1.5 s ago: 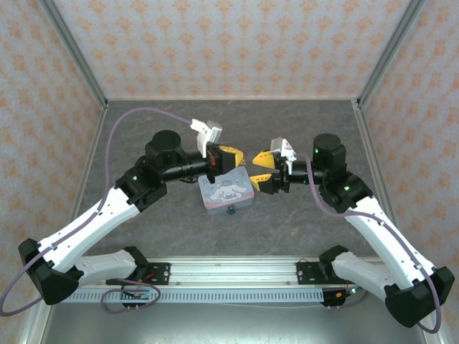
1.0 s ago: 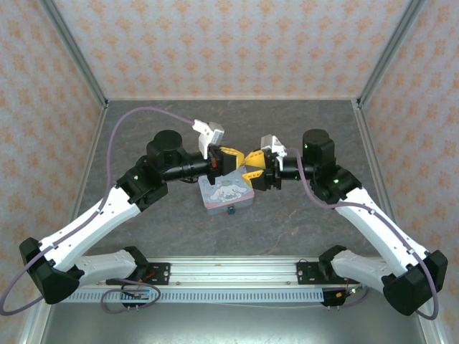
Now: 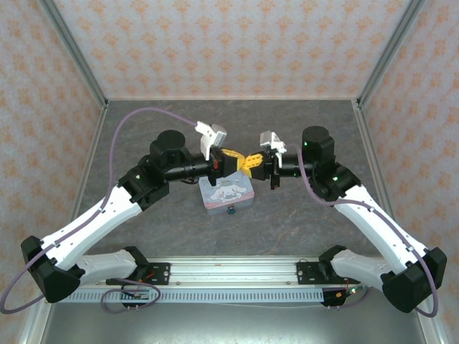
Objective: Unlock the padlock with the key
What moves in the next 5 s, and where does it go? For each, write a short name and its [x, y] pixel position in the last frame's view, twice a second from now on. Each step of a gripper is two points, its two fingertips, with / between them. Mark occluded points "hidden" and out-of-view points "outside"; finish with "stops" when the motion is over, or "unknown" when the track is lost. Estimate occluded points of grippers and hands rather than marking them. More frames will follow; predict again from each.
blue cartoon tin box: [227, 191] [227, 191] [227, 191] [227, 191] [231, 182] [234, 178] [230, 182] [227, 185] [227, 185] [224, 178] [224, 175]
small teal padlock: [231, 210] [231, 210] [231, 210] [231, 210] [233, 201] [235, 196] [230, 201] [228, 205] [227, 205] [220, 196] [218, 193]
small silver key: hidden hidden hidden [275, 171] [275, 171] [277, 171] [277, 174] [275, 175] [272, 176] [271, 176] [258, 174]
robot's left gripper: [244, 158]/[244, 158] [222, 145]/[239, 155] [207, 175]/[227, 179] [214, 179]/[233, 183] [217, 175]/[233, 177] [228, 164]/[240, 171] [223, 167]/[235, 176] [203, 168]/[219, 177] [188, 178]/[205, 183] [186, 166]/[202, 169] [184, 147]/[205, 150]
robot's right gripper: [242, 167]/[242, 167] [249, 171]/[249, 171] [268, 180]/[268, 180] [276, 176]/[276, 176] [276, 176]/[276, 176] [280, 176]/[280, 176] [278, 180]/[278, 180] [277, 180]/[277, 180] [274, 181]/[274, 181] [274, 181]/[274, 181] [258, 179]/[258, 179]

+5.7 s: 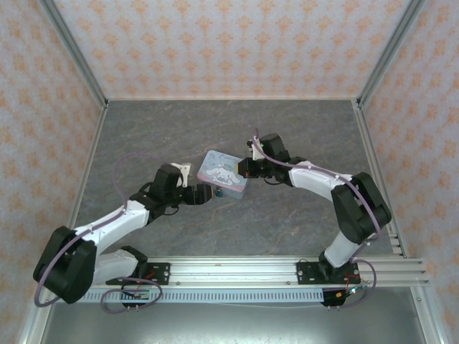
small silver key: [235, 168] [236, 169] [236, 169] [236, 169] [237, 169] [238, 169] [247, 190] [240, 197] [237, 194] [235, 191] [235, 191]
robot's left gripper: [194, 190]/[211, 191] [207, 195]/[222, 195] [212, 193]/[225, 194] [218, 194]/[228, 195] [220, 195]/[227, 194] [221, 194]/[225, 193] [227, 187]/[231, 185] stops
robot's right gripper: [237, 169]/[237, 169] [239, 172]/[239, 172] [239, 172]/[239, 172] [239, 172]/[239, 172] [239, 172]/[239, 172] [241, 169]/[241, 169] [250, 191]/[250, 191] [244, 200]/[244, 200] [240, 198]/[240, 198] [238, 194]/[238, 194] [238, 193]/[238, 193]

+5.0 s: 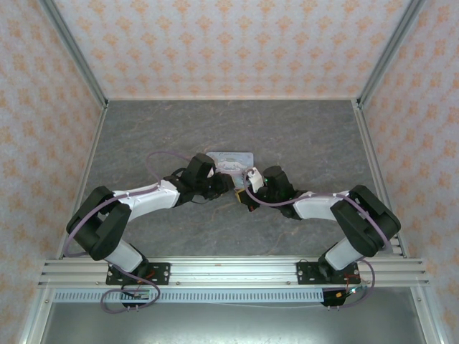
small silver key: [235, 191] [235, 190] [233, 187] [232, 184] [233, 185] [234, 186] [235, 187] [232, 186] [227, 183] stops
robot's left gripper: [230, 188]/[234, 186] [230, 188]/[234, 186] [228, 186]/[232, 184] [227, 184]/[231, 182] [227, 182]/[231, 180] [229, 181]/[233, 179] [232, 189]/[239, 186] [217, 187]/[231, 179] [220, 188]/[228, 180] [222, 184]/[229, 177] [225, 180]/[230, 174]
robot's right gripper: [238, 193]/[238, 193] [237, 192]/[237, 192] [234, 189]/[234, 189] [234, 186]/[234, 186] [232, 184]/[232, 184] [233, 183]/[233, 183] [237, 189]/[237, 189] [234, 189]/[234, 189] [230, 186]/[230, 186] stops

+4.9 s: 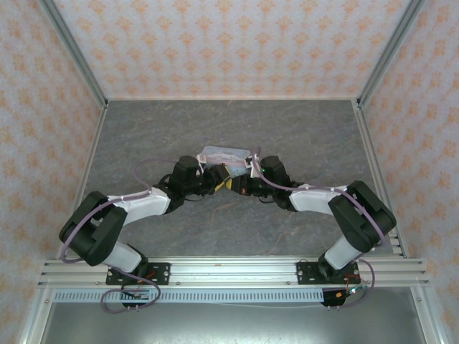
small teal padlock: hidden hidden [227, 179] [227, 178] hidden hidden hidden [231, 178] [235, 184] [235, 187] [234, 188]
small silver key: [227, 181] [227, 181] [228, 184] [229, 183] hidden hidden hidden [232, 183] hidden [235, 193] [233, 193]
robot's left gripper: [224, 180]/[230, 174] [227, 178]/[229, 176] [227, 178]/[229, 177] [226, 181]/[227, 179] [230, 181]/[231, 179] [231, 180]/[232, 178] [230, 180]/[231, 178] [230, 178]/[231, 176] [225, 185]/[231, 176] [204, 183]/[214, 170] [199, 173]/[211, 160]
robot's right gripper: [228, 184]/[228, 184] [228, 184]/[228, 184] [236, 180]/[242, 180] [241, 187]/[249, 178] [237, 189]/[241, 178] [234, 186]/[237, 180] [235, 182]/[235, 182] [234, 181]/[234, 181] [240, 189]/[240, 189] [244, 189]/[245, 189] [243, 186]/[254, 188]

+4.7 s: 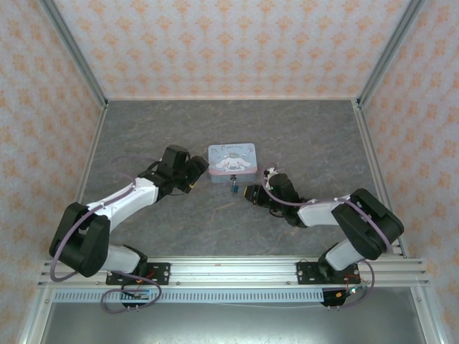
small teal padlock: [235, 188] [233, 188] [232, 188] [232, 187] [231, 186] [233, 185] [241, 183] [246, 183] [245, 182] [250, 176] [259, 180]
small silver key: [235, 193] [232, 193] [232, 193] [230, 192] [229, 192] [231, 191] [240, 188] [245, 188] [242, 188] [247, 181] [257, 185]
robot's left gripper: [196, 180]/[206, 167] [200, 174]/[213, 162] [202, 176]/[214, 165] [204, 176]/[215, 165] [204, 176]/[216, 165] [203, 177]/[215, 165] [204, 179]/[216, 168] stops
robot's right gripper: [246, 191]/[250, 192] [239, 183]/[250, 185] [231, 180]/[241, 181] [230, 178]/[236, 180] [232, 180]/[235, 180] [235, 181]/[235, 181] [243, 176]/[243, 176] [249, 175]/[249, 175] [249, 176]/[249, 176] [254, 171]/[254, 171] [264, 168]/[264, 168]

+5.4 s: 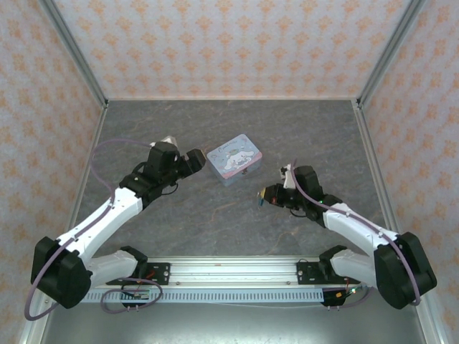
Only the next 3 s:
small teal padlock: [261, 201] [260, 216] stops
small silver key: [261, 206] [258, 222] stops
robot's left gripper: [181, 166]/[200, 156] [178, 168]/[198, 159] [170, 165]/[191, 157] [145, 164]/[170, 161] [129, 172]/[154, 168] [125, 170]/[148, 163] [134, 161]/[159, 157]
robot's right gripper: [263, 193]/[263, 193] [261, 208]/[263, 209] [272, 179]/[288, 181] [313, 166]/[338, 174] [309, 159]/[332, 164] stops

